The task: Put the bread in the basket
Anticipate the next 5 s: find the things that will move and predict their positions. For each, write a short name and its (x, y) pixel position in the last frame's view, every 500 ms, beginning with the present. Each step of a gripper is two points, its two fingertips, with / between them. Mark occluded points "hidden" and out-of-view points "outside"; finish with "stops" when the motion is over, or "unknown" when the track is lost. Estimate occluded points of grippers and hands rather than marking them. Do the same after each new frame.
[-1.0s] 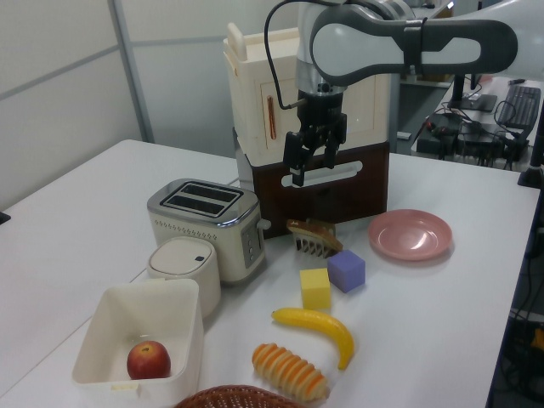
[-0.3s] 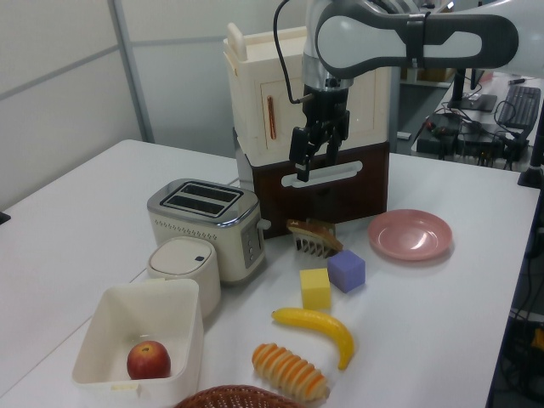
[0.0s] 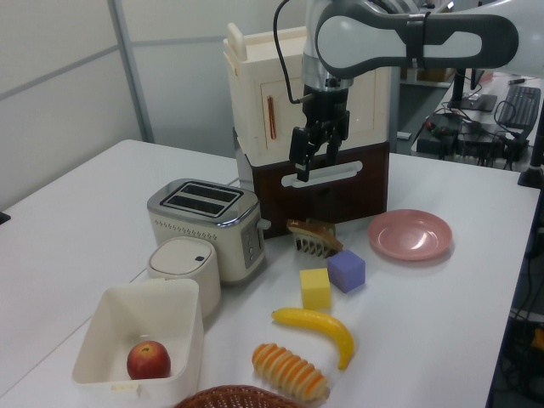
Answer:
gripper: (330, 165)/(304, 180) (337, 171)/(311, 187) (336, 176)/(310, 192) (332, 194)/(307, 212) (312, 262)/(287, 286) (301, 278)/(273, 303) (304, 310)/(278, 339) (309, 316)/(283, 347) (302, 325)/(277, 356) (296, 333)/(271, 365) (293, 346)/(269, 379)

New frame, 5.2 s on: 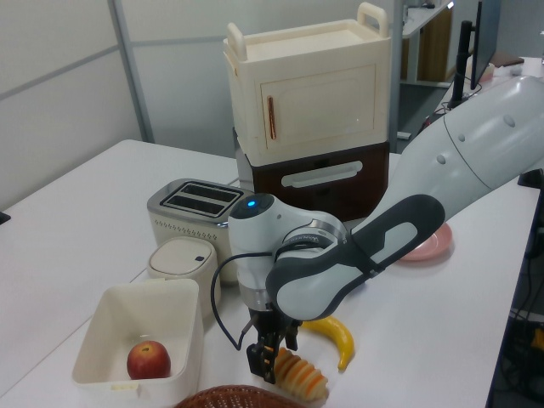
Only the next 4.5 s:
striped bread roll: (290, 371) (287, 371) (282, 346) (272, 323) (264, 351) (277, 402) hidden hidden hidden hidden
gripper: (292, 349)/(270, 380) (282, 363)/(276, 371) (273, 335)/(269, 339) (264, 309)/(260, 313) (254, 337)/(251, 342) (266, 393)/(264, 400) outside (277, 400)/outside (288, 268)/(261, 301) (338, 170)/(308, 192)

